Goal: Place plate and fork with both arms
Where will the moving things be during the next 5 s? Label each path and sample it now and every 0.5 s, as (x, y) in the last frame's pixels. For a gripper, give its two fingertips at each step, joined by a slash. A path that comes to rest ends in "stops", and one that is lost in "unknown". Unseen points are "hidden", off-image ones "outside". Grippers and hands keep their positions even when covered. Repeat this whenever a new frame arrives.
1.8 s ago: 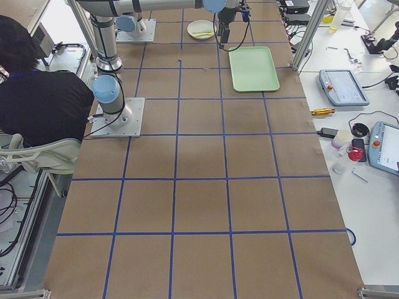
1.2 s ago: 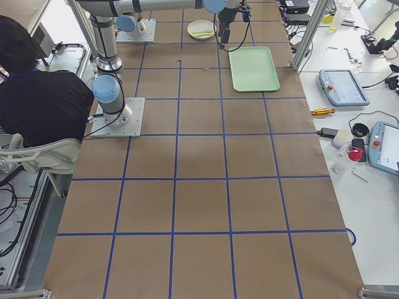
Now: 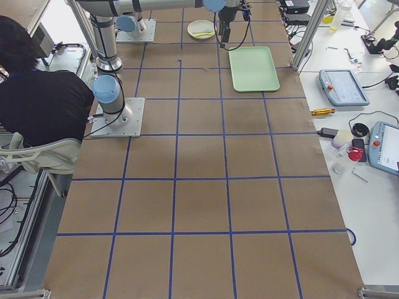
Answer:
white round plate: (201, 29) (201, 29) (201, 29) (201, 29) (202, 29) (205, 29) (220, 30) (234, 33) (241, 48) (247, 61) (249, 64)
yellow fork: (203, 34) (203, 34) (203, 34) (203, 34) (203, 34) (206, 34) (221, 34) (235, 36) (242, 53) (247, 66) (250, 69)
pale green spoon: (201, 31) (201, 31) (201, 31) (201, 31) (201, 31) (203, 31) (219, 31) (233, 34) (239, 50) (244, 63) (247, 66)
robot's left gripper: outside outside (205, 3)/(207, 8) (202, 13)/(203, 18) (200, 18)/(201, 22) (203, 18)/(203, 18) (212, 11)/(212, 11) (232, 22)/(232, 22) (243, 42)/(243, 43) (243, 51)/(244, 51) (246, 53)/(246, 53)

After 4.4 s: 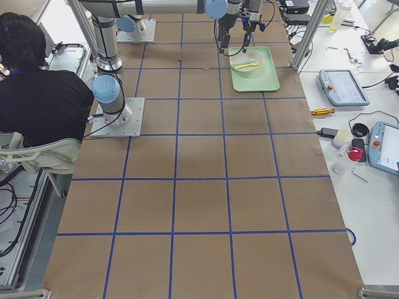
robot's left gripper: (243, 50)/(244, 51) (245, 54)/(245, 54) (249, 43)/(250, 46) (240, 16)/(241, 22) (233, 8)/(233, 14) stops
robot's right gripper: (220, 41)/(221, 53) (220, 41)/(221, 53) (225, 41)/(226, 52) (243, 48)/(244, 59) (250, 59)/(251, 66) (248, 62)/(249, 67) (246, 65)/(247, 70) (244, 68)/(245, 72) (244, 68)/(245, 72) (245, 70)/(245, 71) (249, 66)/(249, 67)

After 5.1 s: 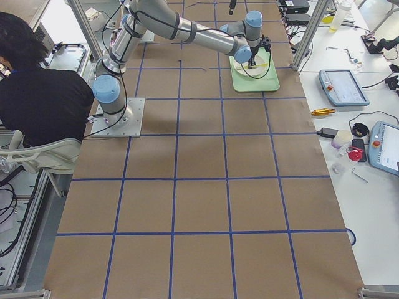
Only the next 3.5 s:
yellow fork: (254, 66) (255, 71) (256, 77) (257, 82) stops
robot's left gripper: (231, 6)/(231, 12) (231, 7)/(230, 13) (229, 8)/(229, 14) (230, 4)/(230, 11) outside/(225, 2) outside outside outside
robot's right gripper: (250, 67)/(250, 68) (253, 79)/(254, 80) (250, 80)/(251, 84) (248, 67)/(251, 79) (236, 54)/(240, 65) (223, 43)/(227, 55) (220, 38)/(223, 51) (219, 36)/(222, 48)

